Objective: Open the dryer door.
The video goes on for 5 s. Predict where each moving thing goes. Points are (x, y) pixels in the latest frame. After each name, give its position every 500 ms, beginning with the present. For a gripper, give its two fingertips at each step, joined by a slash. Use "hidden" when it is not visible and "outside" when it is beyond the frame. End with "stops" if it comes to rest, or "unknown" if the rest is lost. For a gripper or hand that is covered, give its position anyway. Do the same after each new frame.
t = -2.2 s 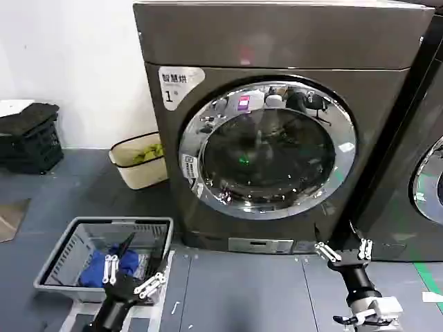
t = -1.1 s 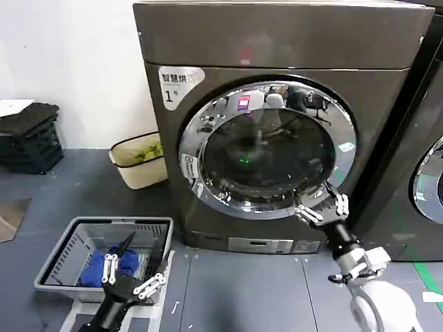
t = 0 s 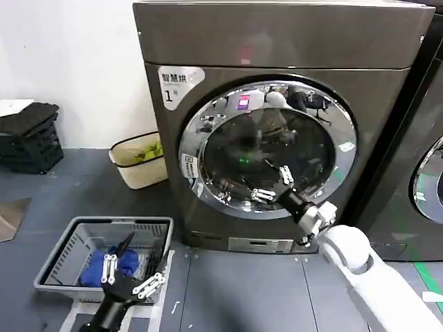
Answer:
round chrome-rimmed glass dryer door: (267, 150) (267, 150) (267, 150) (267, 150) (267, 150) (267, 150) (267, 150) (266, 153) (265, 158) (267, 167) (270, 176)
left gripper: (134, 232)/(168, 252) (134, 232)/(168, 252) (134, 232)/(168, 252) (133, 230)/(168, 250) (133, 230)/(167, 249) (134, 229)/(168, 248) (134, 228)/(168, 247) (130, 224)/(164, 240) (123, 217)/(157, 232) (116, 204)/(149, 216) (112, 188)/(144, 199)
right gripper: (241, 177)/(264, 159) (230, 176)/(252, 157) (217, 177)/(239, 157) (205, 178)/(226, 158) (193, 178)/(214, 158) (185, 178)/(205, 157) (180, 178)/(199, 158) (178, 190)/(197, 167) (177, 205)/(196, 178) (193, 228)/(201, 196) (209, 253)/(209, 212)

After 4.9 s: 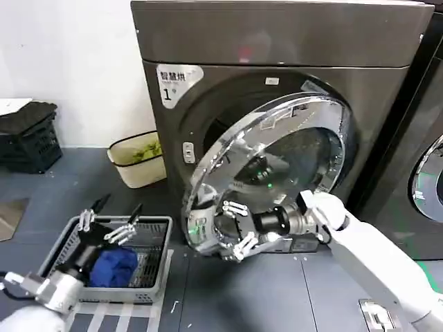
round chrome-rimmed glass dryer door: (269, 174) (274, 182) (276, 186) (281, 194) (298, 205) (331, 223) (383, 232) (413, 229) (419, 217) (421, 199) (419, 192)
left gripper: (109, 194)/(142, 203) (131, 174)/(160, 186) (165, 163)/(190, 179) (207, 168)/(228, 192) (245, 175)/(265, 204) (278, 185)/(302, 215) (324, 199)/(347, 234) (365, 203)/(390, 240) (369, 192)/(391, 224) (358, 187)/(378, 215) (337, 196)/(359, 226)
right gripper: (206, 247)/(206, 210) (225, 266)/(222, 219) (247, 270)/(239, 223) (287, 285)/(282, 234) (345, 305)/(340, 250) (431, 331)/(422, 275) outside outside outside outside outside

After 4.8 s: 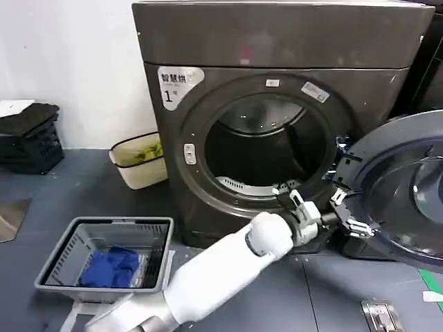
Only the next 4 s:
left gripper: (364, 192)/(385, 222) (297, 204)/(321, 231) (231, 216)/(258, 240) (164, 230)/(191, 244) (126, 247)/(137, 252) (105, 254)/(109, 257) (96, 251)/(90, 256) (90, 247)/(74, 254) (89, 244)/(68, 253)

